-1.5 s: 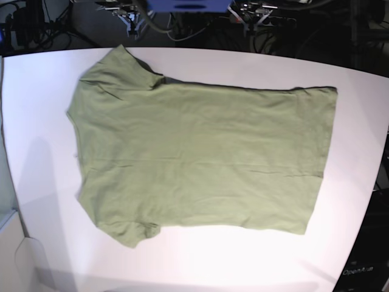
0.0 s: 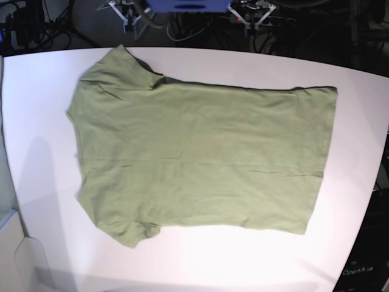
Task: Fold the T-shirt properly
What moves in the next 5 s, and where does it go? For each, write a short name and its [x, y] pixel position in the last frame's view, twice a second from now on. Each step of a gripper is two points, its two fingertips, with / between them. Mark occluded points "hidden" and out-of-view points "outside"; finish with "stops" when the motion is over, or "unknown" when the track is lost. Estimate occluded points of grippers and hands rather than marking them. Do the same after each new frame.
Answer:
robot's left gripper: [243, 17]/[243, 17] outside outside [305, 17]/[294, 17] [356, 53]/[346, 54] [380, 71]/[370, 73] outside/[386, 84] outside [371, 88]/[350, 92] [355, 88]/[335, 93] [345, 93]/[326, 99]
robot's right gripper: [139, 16]/[138, 16] outside outside [90, 13]/[89, 13] [99, 67]/[79, 64] [106, 79]/[94, 70] [105, 77]/[95, 67] [114, 74]/[114, 73] [115, 78]/[114, 78] stops

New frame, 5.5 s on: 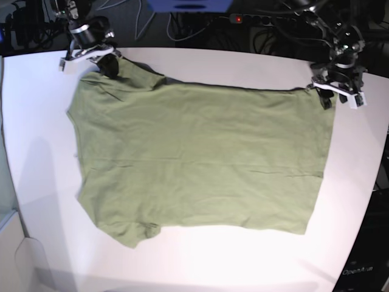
green T-shirt: [192, 152] [193, 151] [194, 154] [195, 155] [196, 161] [196, 173] [196, 178] [196, 183] stops
robot's left gripper: [336, 101]/[319, 105] [328, 98]/[325, 98] [327, 98]/[325, 99] [325, 107]/[323, 107] [339, 122]/[337, 122] [328, 150]/[326, 150] [331, 167]/[328, 167] [331, 177]/[329, 177] [328, 179]/[325, 179] [338, 173]/[316, 176] [340, 192]/[318, 196]
robot's right gripper: [114, 79]/[113, 78] [114, 79]/[113, 78] [111, 93]/[110, 93] [105, 122]/[105, 122] [108, 144]/[107, 144] [109, 164]/[108, 164] [108, 186]/[107, 186] [106, 200]/[105, 199] [107, 197]/[106, 197] [117, 194]/[100, 183] [105, 215]/[86, 206]

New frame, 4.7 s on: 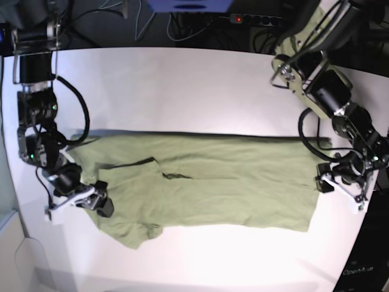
green T-shirt: [194, 182] [195, 182] [195, 181] [195, 175] [198, 156] [202, 136] [202, 126] [204, 123] [210, 119] [219, 115] [218, 116]
robot's left gripper: [341, 180]/[319, 184] [319, 180]/[307, 182] [300, 166]/[298, 166] [304, 149]/[303, 149] [310, 131]/[309, 131] [327, 99]/[325, 99] [327, 97]/[326, 97] [326, 94]/[325, 94] [329, 88]/[328, 88] [337, 79]/[335, 79] [336, 91]/[335, 91]
robot's right gripper: [110, 212]/[91, 203] [108, 189]/[105, 187] [109, 168]/[109, 168] [105, 147]/[104, 146] [106, 117]/[106, 117] [103, 94]/[103, 94] [104, 80]/[104, 80] [109, 77]/[108, 77] [106, 86]/[105, 86] [103, 96]/[102, 96] [101, 99]/[101, 99]

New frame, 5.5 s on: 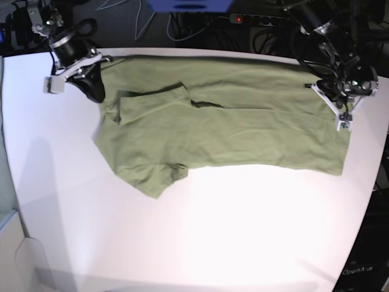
robot's left gripper: [327, 91]/[326, 91] [335, 89]/[334, 89] [371, 115]/[369, 115] [378, 152]/[355, 152] [344, 171]/[322, 170] [343, 170]/[321, 169] [342, 164]/[320, 163] [348, 165]/[327, 167] [333, 167]/[312, 169] [343, 174]/[322, 176] [337, 172]/[316, 173]
robot's right gripper: [101, 103]/[100, 103] [101, 104]/[100, 104] [107, 135]/[105, 135] [115, 193]/[98, 194] [143, 185]/[125, 192] [150, 187]/[137, 193] [143, 189]/[142, 189] stops

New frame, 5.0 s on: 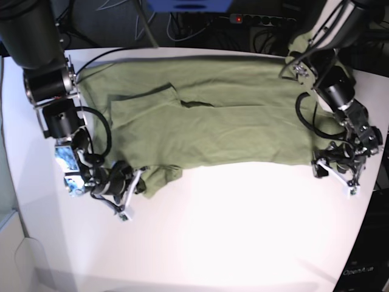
green T-shirt: [210, 116] [210, 116] [210, 116] [210, 116] [210, 116] [208, 116] [206, 114] [208, 107] [209, 98] [204, 95] [204, 99]
robot's left gripper: [337, 172]/[316, 173] [345, 173]/[325, 175] [343, 170]/[322, 171] [341, 164]/[321, 166] [328, 169]/[326, 170] [327, 169]/[325, 169] [334, 166]/[332, 166] [346, 146]/[344, 146] [355, 134]/[353, 134] [335, 108]/[333, 109] [328, 119]/[326, 119]
robot's right gripper: [144, 188]/[143, 189] [141, 188]/[140, 188] [141, 188]/[140, 188] [141, 188]/[140, 189] [138, 188]/[138, 188] [130, 194]/[129, 195] [112, 183]/[111, 184] [111, 152]/[110, 153] [116, 130]/[115, 131] [118, 123]/[117, 123] [117, 131]/[116, 132]

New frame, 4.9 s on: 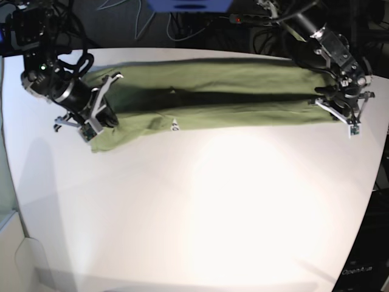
green T-shirt: [205, 97] [203, 104] [201, 110] [207, 102] [213, 94] [212, 91] [208, 96] [202, 106] [198, 110] [200, 108] [203, 106]
robot's left gripper: [330, 113]/[328, 113] [311, 148]/[309, 148] [316, 145]/[315, 145] [337, 125]/[335, 125] [350, 115]/[348, 115] [350, 118]/[348, 118] [332, 105]/[330, 104] [315, 142]/[313, 142] [309, 146]/[307, 146] [332, 142]/[330, 142] [345, 130]/[343, 130]
robot's right gripper: [118, 125]/[117, 126] [107, 155]/[106, 155] [113, 139]/[112, 139] [120, 108]/[119, 108] [121, 105]/[120, 106] [121, 108]/[120, 109] [120, 114]/[119, 114] [113, 132]/[112, 133] [105, 140]/[104, 141] [108, 134]/[107, 134] [109, 132]/[108, 133]

